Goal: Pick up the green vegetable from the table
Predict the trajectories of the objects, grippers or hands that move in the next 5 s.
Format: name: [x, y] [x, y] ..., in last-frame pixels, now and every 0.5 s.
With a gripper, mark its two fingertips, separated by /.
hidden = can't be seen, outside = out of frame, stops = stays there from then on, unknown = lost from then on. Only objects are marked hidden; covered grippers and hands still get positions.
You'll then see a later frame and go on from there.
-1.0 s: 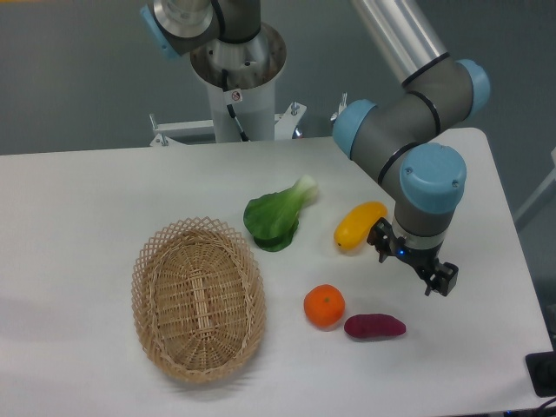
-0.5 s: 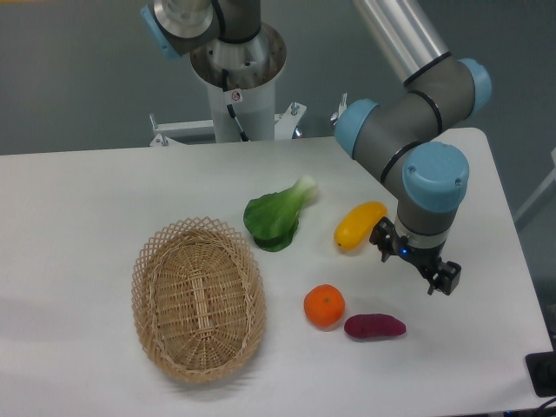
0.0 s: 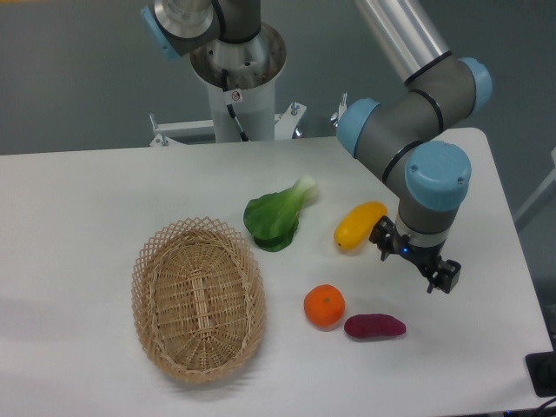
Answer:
green bok choy: [277, 215] [277, 215] [277, 215] [277, 215] [277, 215] [277, 215] [277, 215] [290, 221] [309, 229] [335, 243] [381, 265]
gripper: [429, 287]/[387, 258] [396, 261]/[357, 232] [338, 228]/[307, 199] [312, 216]/[284, 185] [306, 215]/[279, 185] [304, 216]/[278, 187] [298, 213]/[285, 199] [301, 212]/[292, 203] [320, 216]/[310, 206] [357, 238]/[344, 228] [406, 257]/[392, 248]

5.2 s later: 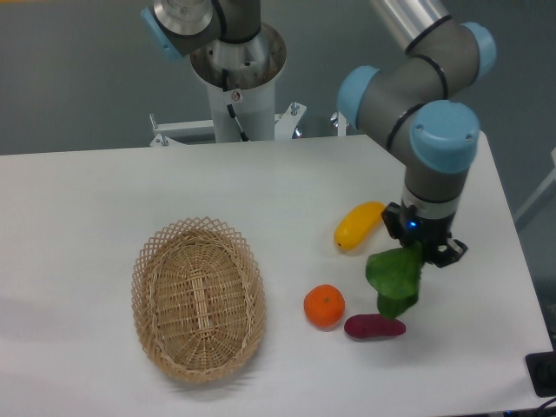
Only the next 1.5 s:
green bok choy: [401, 275] [434, 295] [439, 300] [442, 302]
gripper: [424, 263]/[409, 254] [454, 283]/[439, 273] [463, 288]/[448, 279] [463, 290]/[447, 281]

